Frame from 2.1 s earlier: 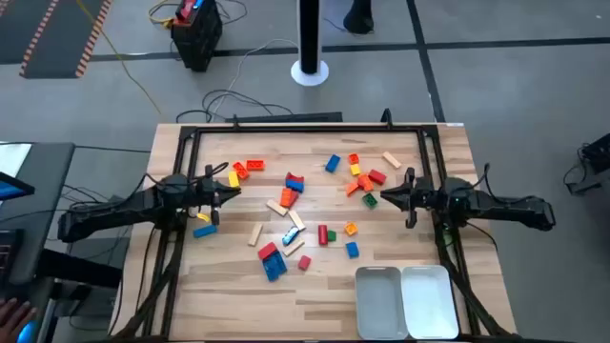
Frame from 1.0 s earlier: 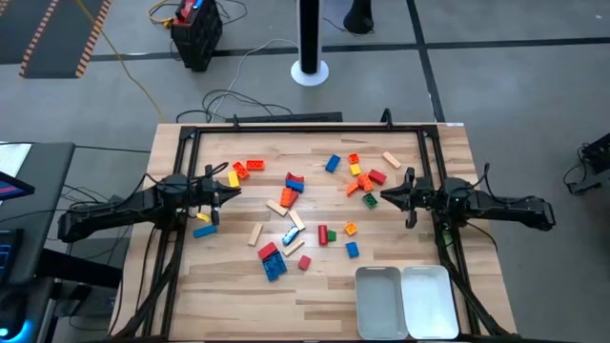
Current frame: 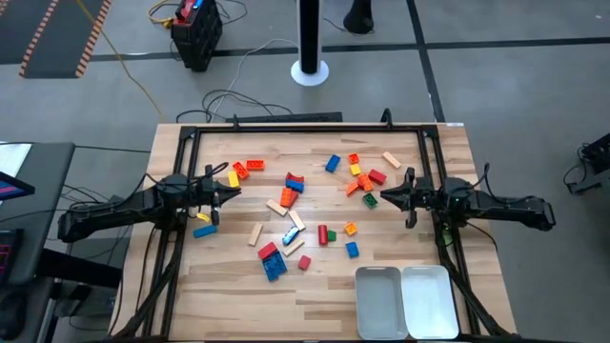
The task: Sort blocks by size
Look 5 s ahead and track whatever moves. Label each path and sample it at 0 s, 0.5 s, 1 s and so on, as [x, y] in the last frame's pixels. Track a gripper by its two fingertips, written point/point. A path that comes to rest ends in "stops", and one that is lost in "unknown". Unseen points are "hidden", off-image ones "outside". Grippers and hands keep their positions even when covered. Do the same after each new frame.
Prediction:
long blue block: [205, 231] [205, 231] [205, 231] [205, 231] [205, 231] [205, 231] [205, 231] [205, 231] [206, 232] hidden [269, 206]
robot's left gripper: [241, 193]/[241, 194] [241, 192]/[241, 193] [241, 190]/[241, 191] [242, 193]/[242, 194] [240, 182]/[240, 183] [236, 204]/[239, 211] [209, 225]/[214, 233] [203, 222]/[206, 231] [208, 229]/[210, 234] [223, 222]/[224, 227] [273, 202]/[275, 208]
robot's right gripper: [380, 196]/[380, 192] [380, 196]/[380, 192] [380, 195]/[380, 192] [384, 190]/[383, 187] [374, 188]/[374, 185] [349, 212]/[349, 200] [340, 223]/[343, 207] [340, 226]/[342, 210] [340, 229]/[342, 213] [341, 230]/[342, 214] [335, 226]/[338, 211]

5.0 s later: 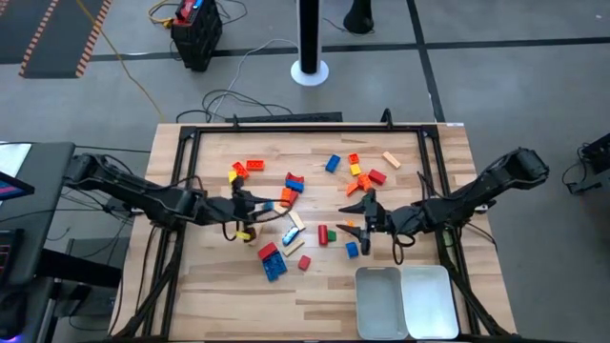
long blue block: [269, 206] [292, 213] [297, 219] [297, 218] [297, 219] [303, 225] [332, 246] [360, 268] [370, 280] stops
robot's left gripper: [273, 202]/[275, 208] [298, 213]/[298, 220] [301, 218]/[301, 225] [299, 214]/[299, 221] [299, 215]/[299, 222] [299, 215]/[299, 223] [296, 206]/[297, 223] [293, 205]/[294, 222] [285, 212]/[285, 227] [266, 220]/[268, 234] [284, 226]/[288, 239]
robot's right gripper: [335, 226]/[338, 211] [305, 226]/[308, 209] [294, 227]/[296, 211] [301, 229]/[303, 215] [293, 233]/[294, 217] [291, 228]/[292, 218] [320, 232]/[321, 223] [370, 279]/[371, 271] [375, 287]/[381, 267] [356, 248]/[363, 229] [346, 223]/[356, 205]

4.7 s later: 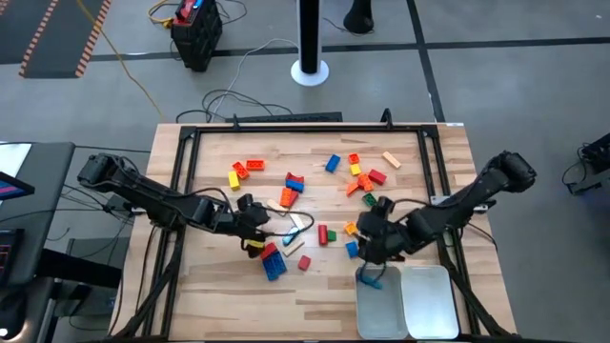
glossy blue cylinder: [291, 235] [291, 235] [291, 229] [291, 223] [303, 222] [312, 229] [313, 235] [314, 237] [335, 244] [359, 266] [372, 288]
robot's left gripper: [272, 219]/[276, 233] [289, 225]/[294, 237] [284, 225]/[288, 236] [285, 225]/[286, 230] [305, 218]/[305, 224] [316, 230]/[315, 237] [315, 235]/[314, 242] [316, 235]/[315, 242] [311, 220]/[312, 234] [296, 213]/[297, 228] [292, 207]/[293, 222]
robot's right gripper: [351, 232]/[359, 213] [347, 225]/[356, 207] [348, 230]/[356, 211] [351, 230]/[360, 211] [350, 240]/[357, 220] [315, 244]/[321, 221] [303, 243]/[309, 220] [306, 239]/[308, 227] [322, 235]/[324, 227] [365, 275]/[366, 267] [366, 276]/[370, 263]

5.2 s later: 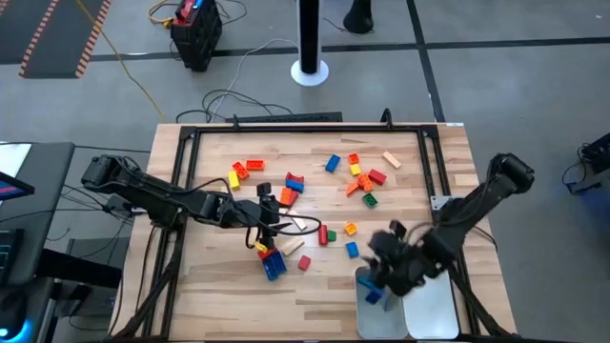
robot's left gripper: [291, 207]/[292, 222] [288, 206]/[289, 221] [287, 207]/[287, 221] [287, 207]/[287, 221] [286, 207]/[287, 221] [272, 196]/[275, 210] stops
robot's right gripper: [359, 256]/[366, 243] [347, 235]/[355, 224] [349, 236]/[355, 225] [349, 235]/[355, 224] [351, 245]/[347, 228] [353, 242]/[344, 224] [356, 233]/[348, 219] [365, 229]/[362, 221] [397, 242]/[397, 233] [426, 283]/[429, 272] [419, 277]/[426, 261]

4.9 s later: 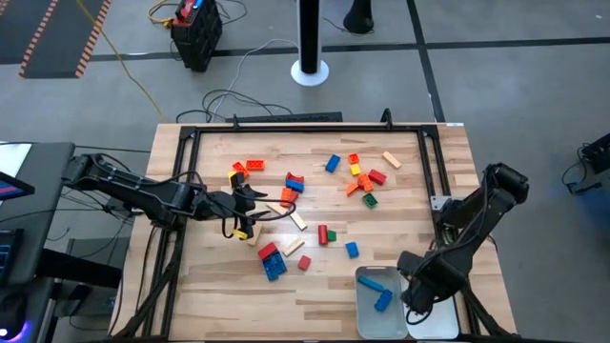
dark green studded brick: [370, 201] [370, 201] hidden hidden hidden hidden hidden hidden [417, 295] stops
robot's right gripper: [423, 284]/[431, 267] [382, 226]/[390, 212] [372, 207]/[382, 196] [367, 204]/[377, 193] [366, 207]/[374, 196] [388, 218]/[392, 210] [412, 258]/[418, 251] [418, 285]/[427, 275] [380, 257]/[389, 247] [350, 250]/[353, 236] [345, 256]/[349, 238]

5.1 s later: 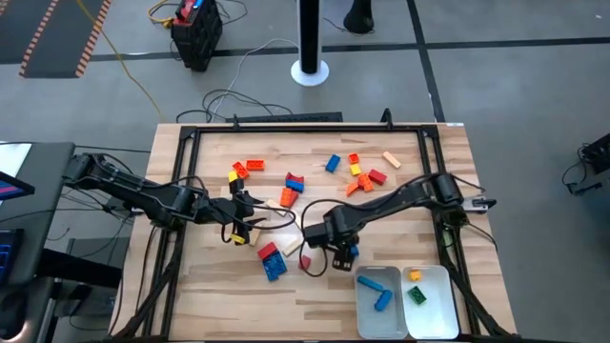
dark green studded brick: [417, 295] [417, 295] [417, 295] [417, 295] [417, 295] [417, 295] [417, 295] hidden hidden [426, 307] [426, 307]
small blue brick: [353, 250] [353, 250] [353, 250] hidden hidden hidden hidden hidden [406, 283] stops
robot's right gripper: [349, 256]/[353, 237] [353, 247]/[353, 227] [355, 230]/[356, 210] [362, 228]/[348, 215] [366, 224]/[352, 213] [360, 225]/[353, 220] [376, 231]/[372, 222] [405, 273]/[408, 261] [416, 286]/[424, 272] [388, 227]/[396, 213] [376, 191]/[384, 180]

